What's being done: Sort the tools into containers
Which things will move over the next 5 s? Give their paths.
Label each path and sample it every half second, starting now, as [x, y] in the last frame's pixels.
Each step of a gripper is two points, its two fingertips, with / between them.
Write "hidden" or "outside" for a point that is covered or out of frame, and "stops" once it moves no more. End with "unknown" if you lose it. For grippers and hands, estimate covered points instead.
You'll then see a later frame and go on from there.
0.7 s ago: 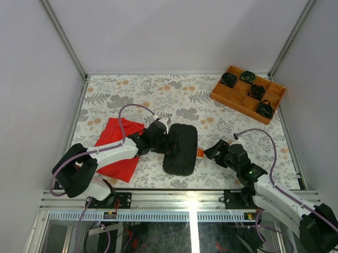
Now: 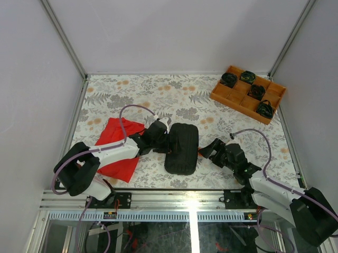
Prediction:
black tool case with orange latch: [182, 149] [183, 149] [184, 149] [184, 148] [185, 148] [185, 148] [185, 147] [186, 147] stops
robot's left gripper: [167, 149]/[180, 150] [167, 149]/[181, 150] [169, 149]/[182, 149] [170, 149]/[183, 149] [170, 149]/[183, 149] [171, 148]/[183, 149] [171, 148]/[184, 148] [171, 148]/[184, 148] [173, 147]/[185, 147] stops
robot's right gripper: [199, 151]/[209, 156] [205, 153]/[208, 156] [207, 153]/[209, 154] [205, 151]/[208, 153] [204, 151]/[207, 153] [205, 150]/[207, 152] [203, 149]/[205, 150] [205, 149]/[206, 149] [208, 147]/[209, 147] stops

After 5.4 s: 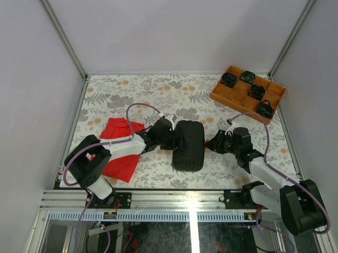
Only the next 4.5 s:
robot's left gripper: [174, 147]/[186, 147] [175, 147]/[187, 147] [176, 146]/[188, 146] [176, 146]/[188, 146] [176, 146]/[188, 146] [176, 146]/[188, 146] [176, 146]/[188, 146] [174, 146]/[187, 146] [151, 132]/[169, 132] [122, 125]/[143, 123]
robot's right gripper: [205, 144]/[207, 144] [203, 142]/[206, 143] [199, 137]/[203, 137] [206, 136]/[209, 137] [211, 142]/[213, 142] [208, 148]/[209, 148] [206, 150]/[207, 150] [212, 138]/[219, 139] [218, 124]/[235, 126] [234, 127]/[251, 130]

